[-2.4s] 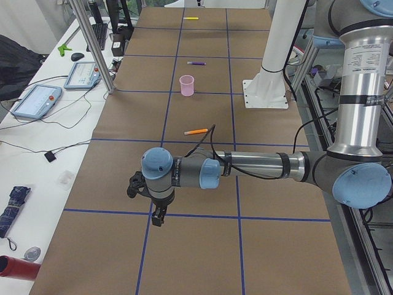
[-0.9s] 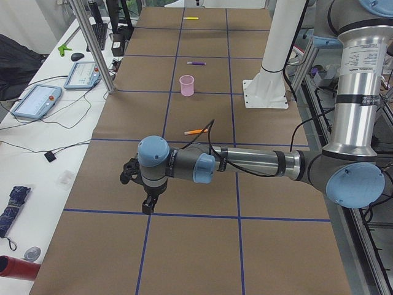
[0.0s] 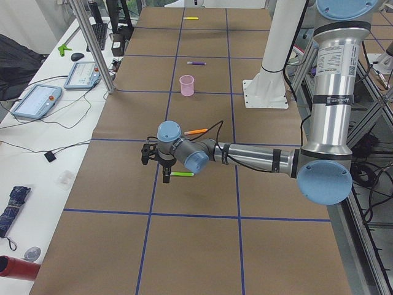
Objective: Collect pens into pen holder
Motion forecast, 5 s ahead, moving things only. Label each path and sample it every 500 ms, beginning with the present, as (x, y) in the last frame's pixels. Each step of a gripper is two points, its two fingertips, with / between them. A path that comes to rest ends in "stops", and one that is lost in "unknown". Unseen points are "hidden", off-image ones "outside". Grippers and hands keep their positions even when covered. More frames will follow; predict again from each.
robot's left gripper: (166, 181)/(167, 164) (174, 178)/(175, 162) (176, 176)/(178, 162) (174, 177)/(176, 165) (174, 178)/(176, 167) (174, 180)/(176, 169) (174, 179)/(176, 170) (175, 179)/(176, 171) (176, 179)/(177, 171) (176, 179)/(177, 172) (176, 176)/(177, 173)

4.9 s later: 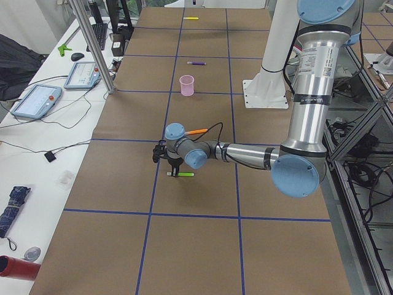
green marker pen: (181, 174) (175, 162) (169, 150) (162, 136) (155, 119) (148, 102) (146, 96) (146, 96) (146, 96) (147, 94) (148, 92)
robot's left gripper: (176, 177)/(177, 173) (176, 173)/(177, 171) (168, 157)/(169, 154) (155, 133)/(156, 131) (143, 106)/(144, 104) (141, 98)/(142, 95) (140, 97)/(141, 94) (140, 98)/(141, 95) (141, 98)/(142, 95) (144, 91)/(145, 89) (145, 90)/(146, 88)
robot's right gripper: (194, 5)/outside (194, 5)/outside (192, 3)/outside (189, 3)/outside (192, 8)/(191, 3) (190, 13)/(189, 8) (186, 11)/(187, 6) (187, 13)/(188, 8) (189, 15)/(190, 11) (189, 17)/(190, 12) (190, 18)/(190, 14)

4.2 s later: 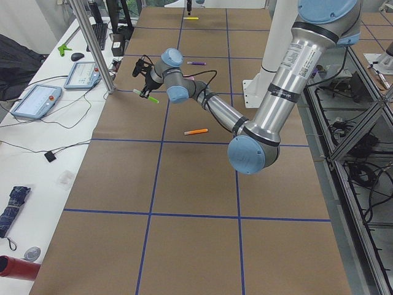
green marker pen: (146, 96) (147, 93) (149, 91) (149, 90) (149, 91) (149, 92) (149, 92) (149, 92) (149, 91) (152, 88) (158, 81)
yellow marker pen: (191, 18) (191, 18) (191, 18) (191, 18) (191, 18) (191, 18) (191, 18) (191, 18) (191, 18) (188, 17) (180, 13)
robot's left gripper: (142, 96)/(143, 93) (145, 90)/(146, 88) (145, 90)/(146, 88) (145, 90)/(146, 88) (145, 91)/(146, 89) (145, 92)/(146, 90) (145, 92)/(146, 90) (145, 92)/(146, 90) (145, 92)/(146, 90) (145, 91)/(146, 89) (146, 80)/(148, 78)
robot's right gripper: (189, 16)/(190, 11) (189, 18)/(190, 13) (190, 18)/(191, 14) (190, 18)/(190, 15) (189, 19)/(189, 15) (189, 19)/(190, 16) (190, 20)/(190, 17) (190, 19)/(190, 17) (190, 19)/(190, 17) (190, 19)/(190, 18) (182, 16)/(182, 15)

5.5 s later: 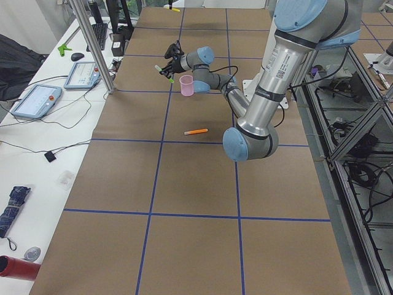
green marker pen: (164, 74) (174, 69) (182, 65) (183, 72) (183, 80) (184, 81) (185, 83) stops
yellow marker pen: (172, 9) (167, 9) (163, 9) (161, 10) (160, 10) (157, 12) (154, 14) (152, 17) (154, 23) (160, 33) (166, 42)
robot's left gripper: (161, 73)/(162, 71) (175, 66)/(177, 64) (178, 64)/(180, 62) (178, 68)/(179, 66) (177, 72)/(179, 70) (176, 72)/(182, 62) (171, 77)/(177, 66) (169, 86)/(172, 75) (174, 101)/(175, 91) (178, 119)/(179, 109) (180, 130)/(180, 119)
robot's right gripper: (170, 9)/(170, 8) (163, 6)/(164, 5) (161, 11)/(161, 10) (160, 12)/(159, 11) (159, 11)/(158, 11) (155, 9)/(155, 8) (152, 12)/(151, 11) (151, 19)/(150, 18) (156, 30)/(156, 29) (164, 42)/(164, 41) (167, 46)/(166, 45)

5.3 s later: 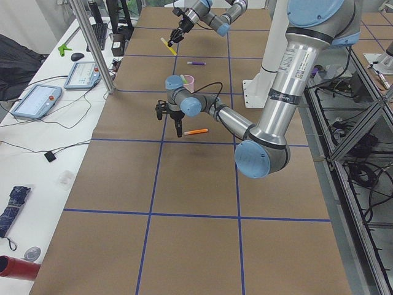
orange marker pen: (196, 132) (196, 132) (196, 132) (196, 132) (196, 132) (196, 131) (196, 129) (196, 128) (192, 122) (187, 115) (183, 110)
robot's left gripper: (180, 136)/(179, 125) (187, 138)/(185, 127) (190, 136)/(188, 128) (191, 135)/(190, 129) (192, 135)/(191, 130) (192, 135)/(191, 130) (193, 135)/(192, 131) (193, 132)/(193, 130) (188, 118)/(187, 116) (180, 112)/(180, 109) (179, 113)/(179, 110)
robot's right gripper: (168, 47)/(167, 46) (168, 47)/(167, 46) (168, 47)/(167, 46) (168, 47)/(167, 46) (168, 47)/(167, 46) (168, 47)/(167, 46) (168, 47)/(168, 46) (168, 47)/(167, 46) (170, 49)/(170, 48) (179, 60)/(178, 59) (181, 67)/(180, 66)

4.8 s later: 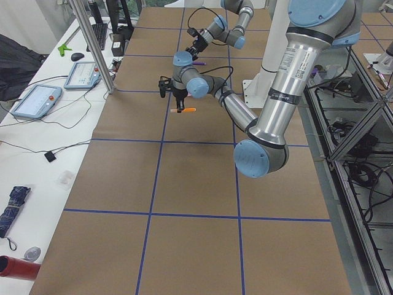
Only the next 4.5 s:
orange marker pen: (183, 110) (183, 111) (181, 110) (176, 105) (172, 100) (164, 85) (164, 76) (172, 73) stops
robot's left gripper: (179, 112)/(179, 110) (179, 114)/(178, 111) (178, 115)/(178, 112) (178, 114)/(177, 112) (168, 102)/(168, 100) (157, 83)/(157, 81) (161, 74)/(162, 72) (168, 71)/(169, 69) stops
robot's right gripper: (181, 65)/(180, 64) (182, 71)/(181, 70) (182, 73)/(181, 72) (184, 75)/(180, 70) (185, 71)/(180, 66) (180, 60)/(177, 54) (179, 47)/(180, 41) (181, 52)/(183, 45) (185, 59)/(187, 51) (188, 63)/(190, 55)

